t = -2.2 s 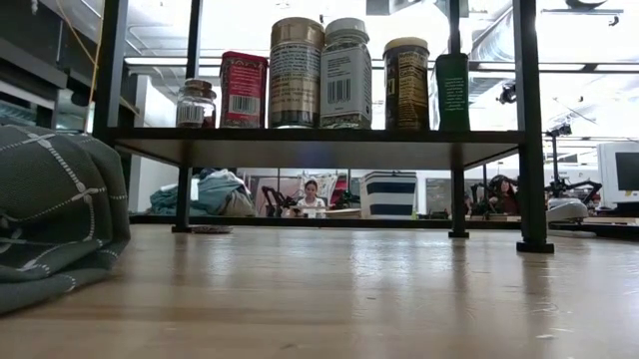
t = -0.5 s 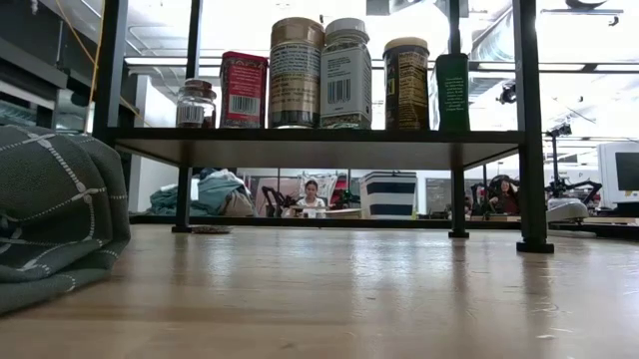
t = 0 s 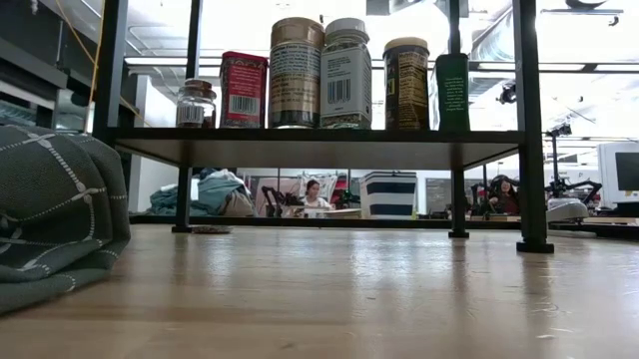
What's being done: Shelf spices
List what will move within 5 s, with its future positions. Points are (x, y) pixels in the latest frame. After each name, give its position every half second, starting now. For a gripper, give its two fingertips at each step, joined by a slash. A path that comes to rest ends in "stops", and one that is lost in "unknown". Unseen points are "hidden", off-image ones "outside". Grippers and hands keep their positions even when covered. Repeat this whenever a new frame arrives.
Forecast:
grey checked cloth: (58, 213) (58, 213) (57, 216) (55, 228) (57, 225) (57, 225) (57, 225) (57, 225) (59, 228) (65, 228) (66, 227)

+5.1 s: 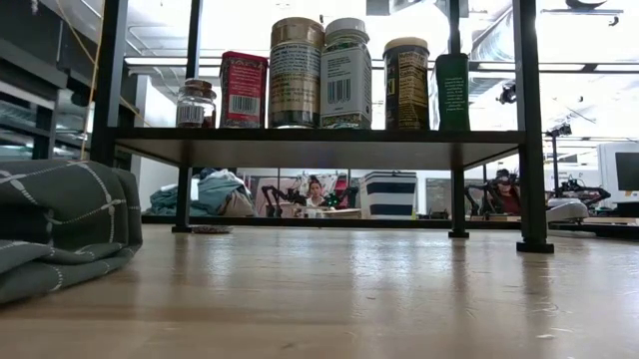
black spice rack: (319, 126) (284, 124) (284, 124) (284, 124) (281, 124) (271, 126) stops
small corked glass jar: (197, 105) (160, 106) stops
red spice tin: (244, 91) (202, 90) (202, 90) (202, 90) (199, 91) (202, 94) stops
gold spice jar: (296, 74) (256, 70) (256, 70) (256, 70) (253, 80) (252, 88) stops
white-capped spice bottle: (345, 75) (306, 69) (306, 69) (306, 69) (306, 72) (306, 81) stops
yellow-capped dark spice jar: (406, 85) (370, 75) (370, 75) (370, 75) hidden hidden (363, 90) stops
green spice tin: (452, 93) (412, 82) (412, 82) (412, 82) hidden (403, 98) stops
robot's right gripper: outside outside outside (350, 108)/(350, 109) (303, 180)/(303, 180) (306, 191)/(306, 191) (316, 112)/(316, 112) outside outside outside outside

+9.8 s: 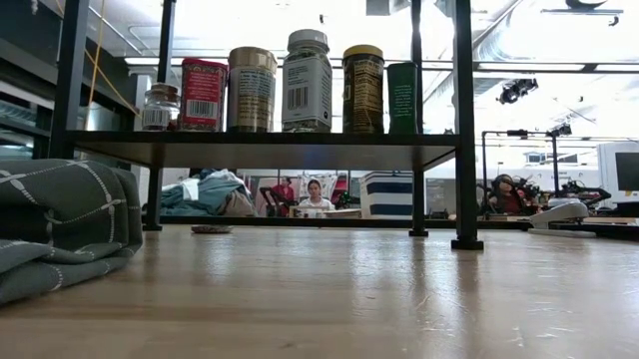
orange spice pouch: hidden (72, 12) (162, 6) hidden hidden (138, 6) (163, 36) (198, 58) (218, 43) (223, 20) (215, 15)
black spice rack: (268, 127) (268, 127) (268, 127) (268, 127) (268, 127) (277, 126) (289, 125) (298, 124) (303, 123) stops
small corked glass jar: (162, 108) (162, 108) (162, 108) (162, 108) (162, 108) (181, 111) (206, 114) (221, 115) (228, 117) (229, 121) (226, 127)
red spice tin: (203, 95) (203, 95) (203, 95) (203, 95) (203, 95) (223, 100) (248, 104) (262, 107) (268, 109) (268, 112) (263, 118)
gold spice jar: (252, 90) (252, 90) (252, 90) (252, 90) (252, 90) (265, 96) (284, 102) (296, 104) (301, 106) (300, 109) (296, 114)
white-capped spice bottle: (307, 83) (307, 83) (307, 83) (307, 83) (307, 83) (324, 92) (346, 101) (358, 104) (362, 107) (359, 109) (350, 112)
yellow-capped dark spice jar: (363, 90) (363, 90) (363, 90) (363, 90) (363, 90) (372, 99) (385, 109) (392, 113) (395, 115) (393, 116) (387, 118)
green spice tin: (402, 98) (402, 98) (402, 98) (402, 98) (402, 98) (410, 108) (420, 120) (426, 124) (428, 125) (426, 126) (419, 127)
robot's left gripper: outside outside outside outside outside outside (178, 28)/(178, 28) (195, 42)/(195, 42) (226, 38)/(226, 38) (227, 5)/(227, 5) outside

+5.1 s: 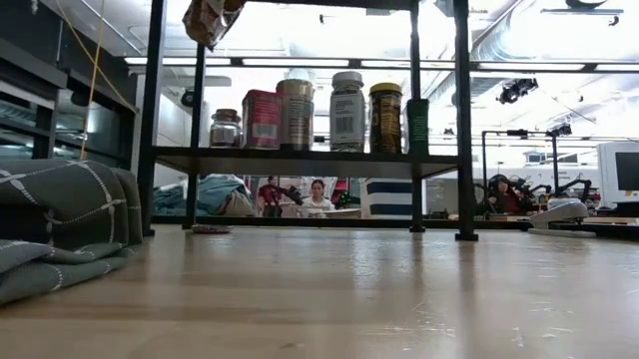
orange spice pouch: (214, 13) (200, 20) (191, 54) (182, 89) (176, 99) (172, 102) (168, 106) (144, 207) (142, 229) stops
black spice rack: (307, 122) (296, 122) stops
small corked glass jar: (226, 129) (211, 132) (211, 132) (211, 132) (211, 132) (211, 132) (211, 132) (207, 133) stops
red spice tin: (262, 120) (246, 123) (246, 123) (246, 123) (246, 123) (246, 123) (246, 123) (239, 124) stops
gold spice jar: (295, 115) (281, 117) (281, 117) (281, 117) (281, 117) (281, 117) (281, 117) (275, 118) stops
white-capped spice bottle: (347, 113) (327, 113) (327, 113) (327, 113) (327, 113) (327, 113) (327, 113) (319, 114) stops
yellow-capped dark spice jar: (385, 119) (369, 118) (369, 118) (369, 118) (369, 118) (369, 118) (369, 118) (362, 119) stops
green spice tin: (417, 127) (401, 126) (401, 126) (401, 126) (401, 126) (401, 126) (401, 126) (391, 126) stops
robot's left gripper: outside (204, 10)/(204, 10) (196, 54)/(196, 54) (186, 82)/(186, 82) (185, 94)/(188, 94) (184, 98)/(196, 96) (182, 91)/(204, 86) (179, 67)/(206, 57) (174, 63)/(199, 46) (130, 28)/outside (15, 116)/(29, 77)
robot's right gripper: outside outside outside outside outside outside outside outside outside outside (514, 25)/(514, 25)

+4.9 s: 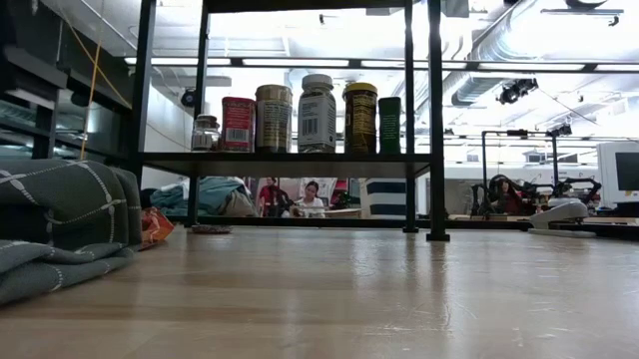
orange spice pouch: (143, 229) (143, 229) (143, 229) (143, 229) (177, 229) (212, 229) (240, 228) (240, 228) (240, 228) (243, 229) (250, 231)
robot's left gripper: (10, 89)/(9, 43) (41, 184)/(74, 168) (90, 219)/(91, 219) (80, 254)/(80, 254) (293, 212)/(293, 212) (239, 144)/(240, 144) (251, 184)/(251, 184) (254, 242)/(254, 242) (238, 157)/(238, 157) (232, 213)/(232, 213) (259, 238)/(259, 238)
robot's right gripper: outside (422, 53)/(422, 53) (416, 105)/(416, 105) (440, 120)/(440, 120) (442, 88)/(442, 88) (435, 85)/(435, 86) (429, 88)/(429, 88) (429, 83)/(429, 83) stops

